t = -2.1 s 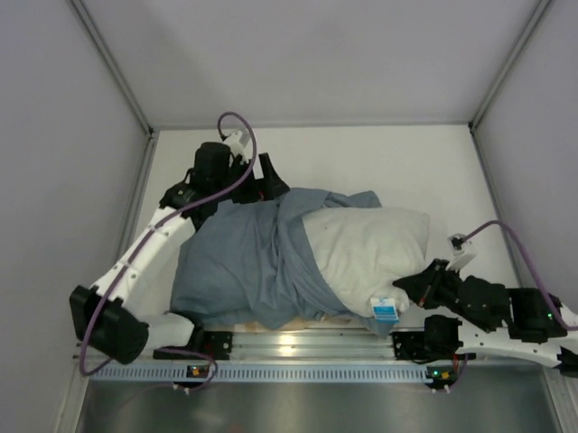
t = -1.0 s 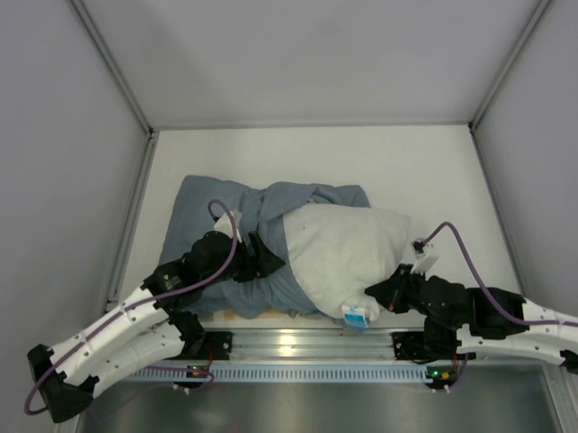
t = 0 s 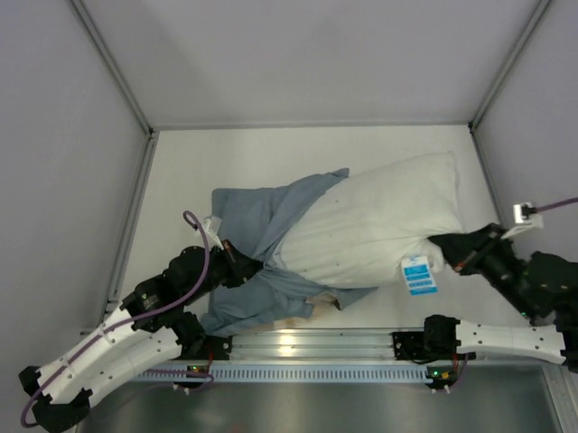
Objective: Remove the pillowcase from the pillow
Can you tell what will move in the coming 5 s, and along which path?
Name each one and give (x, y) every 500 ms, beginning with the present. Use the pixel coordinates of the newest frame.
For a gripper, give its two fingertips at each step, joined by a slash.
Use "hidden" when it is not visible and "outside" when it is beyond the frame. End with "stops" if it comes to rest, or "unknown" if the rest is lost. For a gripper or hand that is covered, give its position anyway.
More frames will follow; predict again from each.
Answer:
white pillow: (349, 230) (356, 242) (328, 240) (343, 229) (361, 216) (384, 220) (399, 225) (400, 224) (401, 224) (415, 238) (421, 249)
blue-grey pillowcase: (268, 253) (276, 261) (261, 248) (273, 233) (300, 212) (311, 222) (321, 226) (320, 226) (319, 226) (310, 245) (290, 253)
robot's left gripper: (261, 263)/(261, 263) (264, 270)/(279, 267) (265, 270)/(288, 265) (275, 267)/(301, 261) (276, 236)/(301, 230) (236, 260)/(263, 248) (232, 267)/(259, 254) (241, 269)/(258, 261) (239, 249)/(239, 249) (199, 227)/(199, 227) (142, 212)/(142, 212)
robot's right gripper: (431, 233)/(432, 233) (438, 246)/(439, 246) (399, 272)/(400, 272) (406, 262)/(407, 262) (408, 267)/(409, 267) (441, 257)/(441, 257) (466, 252)/(466, 252) (466, 252)/(466, 253) (460, 250)/(460, 251) (506, 236)/(506, 236) (519, 234)/(519, 234)

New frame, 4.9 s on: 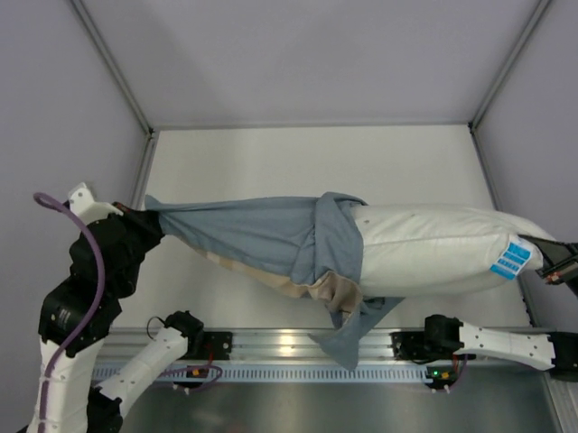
white pillow: (419, 249) (427, 250) (431, 253) (427, 255) (422, 257) (419, 258) (416, 261) (415, 264) (417, 273) (420, 284) (369, 281)
blue-grey pillowcase: (291, 253) (289, 253) (280, 255) (270, 259) (258, 262) (248, 265) (231, 269) (218, 272) (207, 283) (189, 307) (211, 310)
robot's left gripper: (152, 211)/(152, 211) (127, 222)/(127, 222) (101, 231)/(101, 231) (76, 238)/(76, 238) (48, 246)/(48, 246) (34, 250)/(34, 250) (10, 257)/(10, 257) outside outside outside (146, 237)/(146, 237)
robot's right gripper: (519, 234)/(519, 234) (539, 235)/(539, 235) (544, 236)/(544, 236) (545, 237)/(545, 237) (549, 236)/(548, 236) (552, 236)/(552, 236) (553, 235)/(553, 236) (555, 235)/(555, 235) (562, 233)/(561, 233) (572, 228)/(572, 229) (489, 229)/(490, 230)

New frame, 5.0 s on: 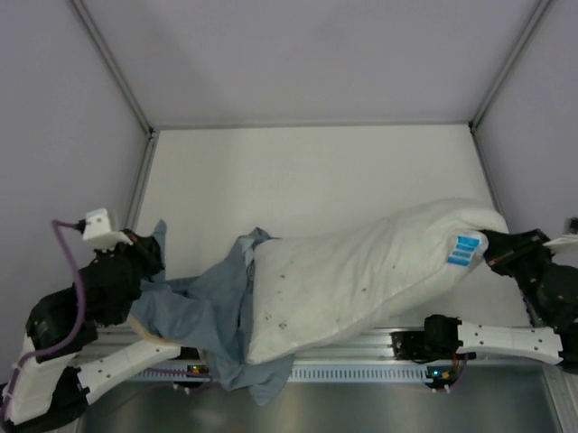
white pillow: (364, 281) (316, 263) (317, 263) (321, 246) (309, 244) (326, 242) (385, 237) (397, 230) (417, 257) (397, 270) (337, 271)
blue-grey pillowcase: (213, 310) (201, 300) (203, 278) (208, 237) (191, 240) (204, 242) (252, 244) (269, 231) (240, 227) (221, 234) (203, 235)
robot's left gripper: (157, 236)/(157, 236) (250, 254)/(250, 254) (290, 255)/(290, 255) (281, 226)/(281, 226) (229, 232)/(255, 225) (254, 278)/(255, 278) (241, 275)/(262, 266) (277, 253)/(279, 252) (216, 219)/(216, 219) (190, 222)/(190, 222) (202, 220)/(222, 207)
robot's right gripper: (478, 228)/(478, 229) (415, 242)/(416, 242) (385, 274)/(388, 274) (377, 270)/(400, 273) (383, 269)/(399, 269) (419, 264)/(420, 265) (504, 237)/(504, 237) (500, 229)/(500, 229) (550, 225)/(550, 225) (527, 226)/(527, 226) (428, 217)/(459, 226)

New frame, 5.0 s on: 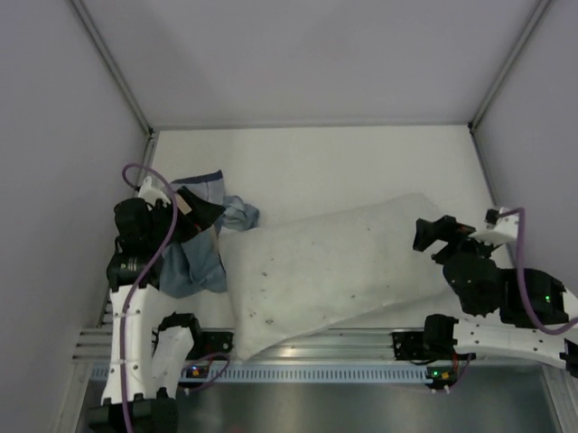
white pillow: (332, 271) (343, 272) (351, 272) (383, 253) (406, 242) (426, 235) (430, 234) (422, 226) (393, 207) (370, 203) (377, 209)
blue-grey pillowcase: (201, 235) (199, 233) (190, 231) stops
robot's left gripper: (203, 220)/(223, 207) (220, 233)/(232, 226) (264, 263)/(269, 261) (309, 284)/(314, 283) (361, 283)/(365, 283) (384, 267)/(387, 267) (365, 275)/(367, 275) (362, 282)/(363, 282) (350, 311)/(350, 311) (348, 314)/(349, 314) (347, 324)/(355, 326)
robot's right gripper: (421, 219)/(455, 228) (361, 262)/(393, 264) (362, 262)/(390, 271) (363, 205)/(393, 213) (359, 172)/(390, 177) (402, 187)/(433, 197) (411, 228)/(441, 243) (384, 227)/(414, 235) (336, 200)/(363, 202) (352, 214)/(379, 219) (351, 196)/(382, 198)

